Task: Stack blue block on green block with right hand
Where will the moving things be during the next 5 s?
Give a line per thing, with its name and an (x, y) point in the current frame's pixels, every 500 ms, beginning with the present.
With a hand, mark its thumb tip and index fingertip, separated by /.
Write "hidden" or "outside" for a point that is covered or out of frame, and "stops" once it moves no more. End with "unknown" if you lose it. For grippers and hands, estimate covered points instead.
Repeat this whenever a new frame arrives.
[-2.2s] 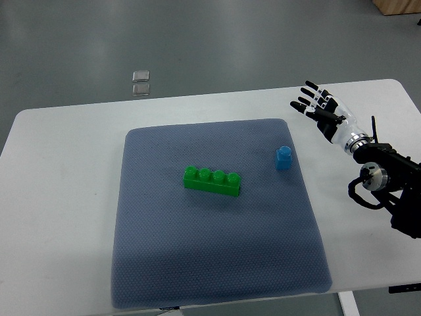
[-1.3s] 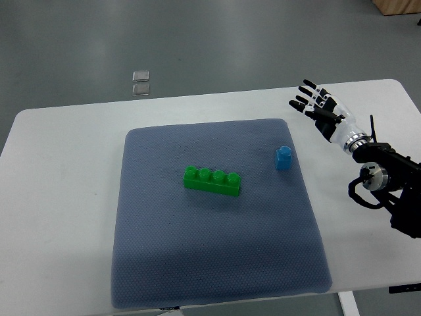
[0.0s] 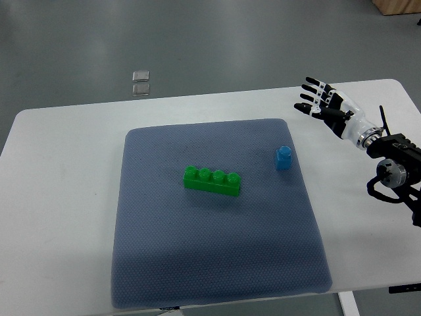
blue block: (284, 159) (284, 159) (284, 159) (284, 159) (284, 159) (283, 159) (282, 158) (282, 157) (282, 156) (272, 145) (255, 127)
white and black robot hand: (295, 105)/(307, 79) (289, 130)/(280, 92) (288, 157)/(264, 119) (291, 165)/(265, 131) (295, 165)/(271, 136) (291, 164)/(270, 141) (289, 162)/(271, 144) (288, 160)/(272, 147) (287, 160)/(272, 149) (277, 149)/(263, 140) (260, 132)/(245, 123)

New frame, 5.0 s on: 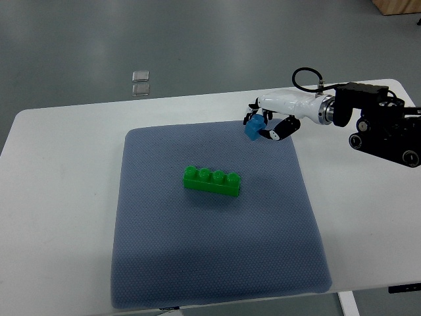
blue block: (255, 127) (227, 144) (215, 157) (210, 167) (215, 168) (216, 169) (217, 172) (218, 175) (217, 175) stops
white and black robot hand: (260, 132)/(245, 123) (234, 148)/(216, 142) (222, 160)/(203, 156) (219, 170)/(199, 166) (222, 171)/(203, 168) (223, 173)/(204, 170) (225, 175)/(205, 172) (226, 178)/(206, 176) (225, 177)/(206, 175) (224, 173)/(205, 171) (231, 182)/(197, 167)

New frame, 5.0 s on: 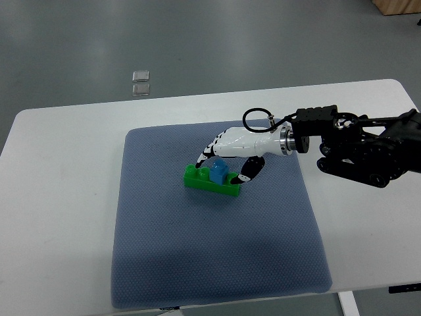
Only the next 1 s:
white and black robot hand: (232, 182)/(197, 167) (232, 160)/(197, 129) (249, 113)/(240, 76)

